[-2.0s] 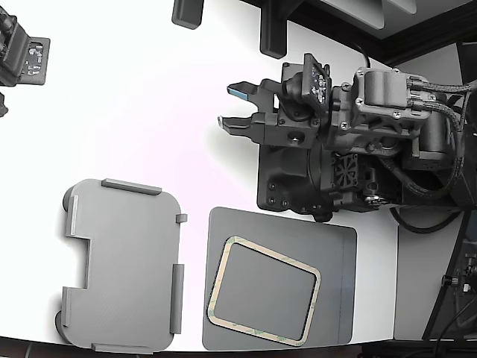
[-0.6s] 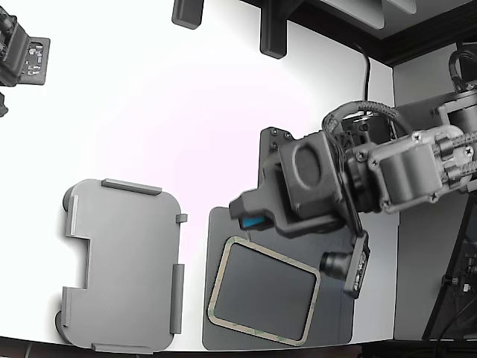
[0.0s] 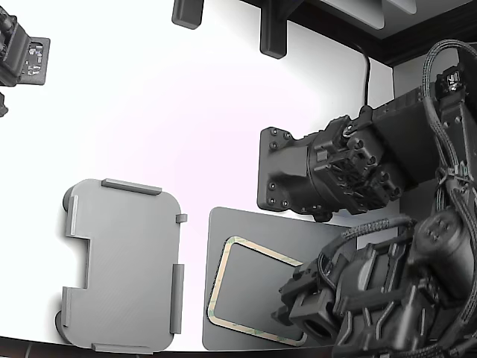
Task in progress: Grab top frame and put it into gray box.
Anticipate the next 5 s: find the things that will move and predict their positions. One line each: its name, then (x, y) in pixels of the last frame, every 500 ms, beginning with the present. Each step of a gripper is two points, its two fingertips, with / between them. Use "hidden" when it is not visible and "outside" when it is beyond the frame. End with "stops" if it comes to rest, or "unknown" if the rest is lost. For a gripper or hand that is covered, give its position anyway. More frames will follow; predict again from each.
rectangular frame with tan tape: (265, 292) (265, 292) (265, 292) (265, 292) (265, 292) (265, 292) (265, 292) (265, 292) (266, 291) (295, 322) (276, 342)
black robot gripper: (282, 292)/(272, 315) (287, 317)/(282, 342) (279, 324)/(274, 346) (279, 328)/(274, 347) (279, 331)/(274, 349) (281, 333)/(276, 351) (278, 330)/(273, 348) (275, 329)/(270, 346) (274, 333)/(270, 345) (315, 353)/(311, 355) (263, 356)/(259, 357)

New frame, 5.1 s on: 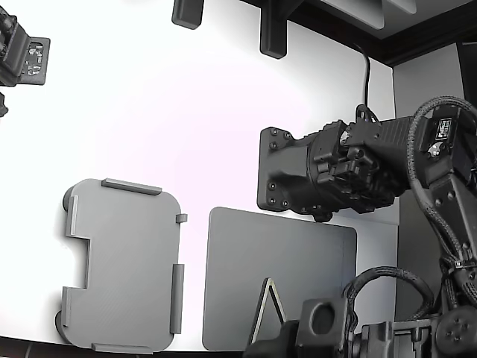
rectangular frame with tan tape: (269, 345) (213, 347) (142, 298) (130, 272) (128, 276) (128, 271) (127, 268) stops
black robot gripper: (247, 355)/(244, 357) (212, 302)/(211, 309) (174, 253)/(171, 259) (173, 244)/(170, 250) (170, 250)/(167, 256) (171, 246)/(168, 252) (170, 242)/(167, 248) (169, 240)/(166, 246) stops

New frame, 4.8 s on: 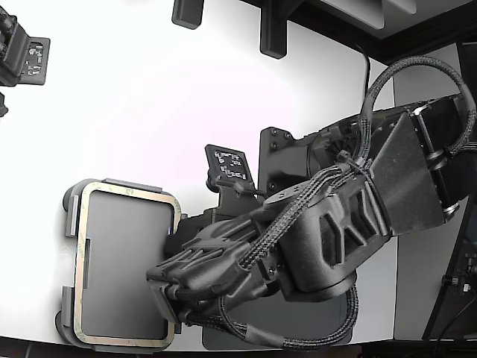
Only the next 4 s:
black robot gripper: (168, 239)/(165, 245) (167, 239)/(164, 245) (167, 239)/(164, 245) (167, 239)/(164, 245) (167, 238)/(162, 246) (164, 230)/(156, 240) (175, 198)/(166, 212) (199, 151)/(189, 172) (222, 104)/(211, 133)

